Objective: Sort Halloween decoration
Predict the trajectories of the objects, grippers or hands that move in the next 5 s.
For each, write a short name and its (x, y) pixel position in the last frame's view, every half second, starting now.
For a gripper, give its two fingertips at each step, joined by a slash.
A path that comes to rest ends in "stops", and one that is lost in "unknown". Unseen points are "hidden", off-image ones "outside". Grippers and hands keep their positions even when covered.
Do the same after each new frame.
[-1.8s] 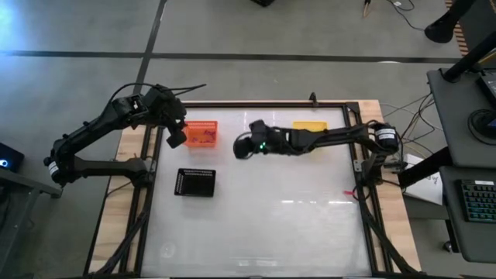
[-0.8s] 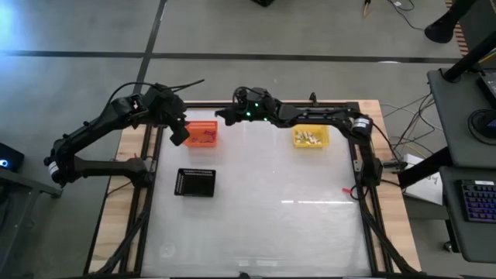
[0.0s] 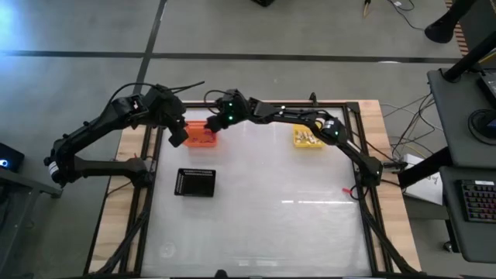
robot's left gripper: (184, 120)/(187, 125) (184, 120)/(186, 125) (191, 126)/(193, 131) (197, 133)/(197, 138) (195, 137)/(196, 143) (192, 142)/(192, 147) stops
robot's right gripper: (205, 126)/(205, 126) (204, 127)/(206, 126) (210, 130)/(212, 128) (228, 149)/(229, 146) (234, 161)/(235, 158) (245, 155)/(244, 152) (300, 164)/(297, 159) (329, 146)/(327, 140) (324, 162)/(323, 157) (319, 171)/(318, 167) (317, 176)/(316, 172)

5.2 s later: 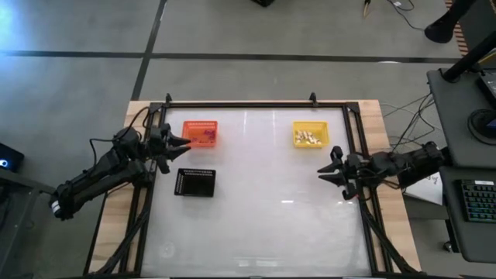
robot's left gripper: (191, 142)/(191, 147) (192, 143)/(192, 147) (194, 144)/(194, 148) (190, 142)/(190, 147) (189, 132)/(191, 136) stops

